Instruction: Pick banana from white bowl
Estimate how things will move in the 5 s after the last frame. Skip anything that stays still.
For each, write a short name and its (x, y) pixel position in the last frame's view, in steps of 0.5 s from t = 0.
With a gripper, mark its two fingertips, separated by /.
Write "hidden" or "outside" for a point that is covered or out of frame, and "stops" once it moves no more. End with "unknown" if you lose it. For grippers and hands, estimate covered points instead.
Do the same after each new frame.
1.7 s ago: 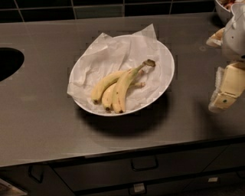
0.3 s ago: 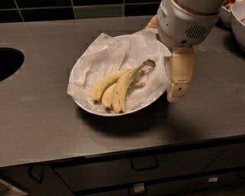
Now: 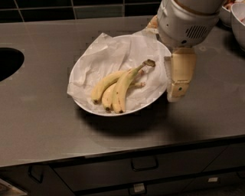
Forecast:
robot gripper: (144, 33)/(173, 100) (135, 35)/(162, 93) (130, 36)/(156, 90) (127, 38)/(153, 88) (124, 40)/(150, 87) (124, 50)/(145, 87) (121, 56)/(140, 88) (118, 58)/(136, 89) (116, 58)/(134, 89) (117, 58)/(136, 89) (123, 60)/(141, 90)

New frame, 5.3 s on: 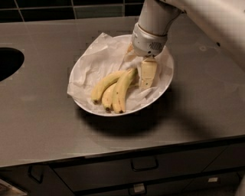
yellow banana with dark stem: (126, 83) (126, 83) (126, 83) (126, 83) (126, 83) (126, 83) (126, 83) (125, 84) (124, 85) (125, 81) (125, 78)
robot gripper: (126, 61)/(144, 90) (125, 63)/(141, 91) (123, 66)/(138, 91) (122, 67)/(136, 90) (121, 67)/(134, 90) (123, 70)/(133, 88) (123, 71)/(132, 87) (124, 73)/(132, 85) (125, 74)/(132, 85) (125, 68)/(133, 80) (125, 62)/(133, 74)

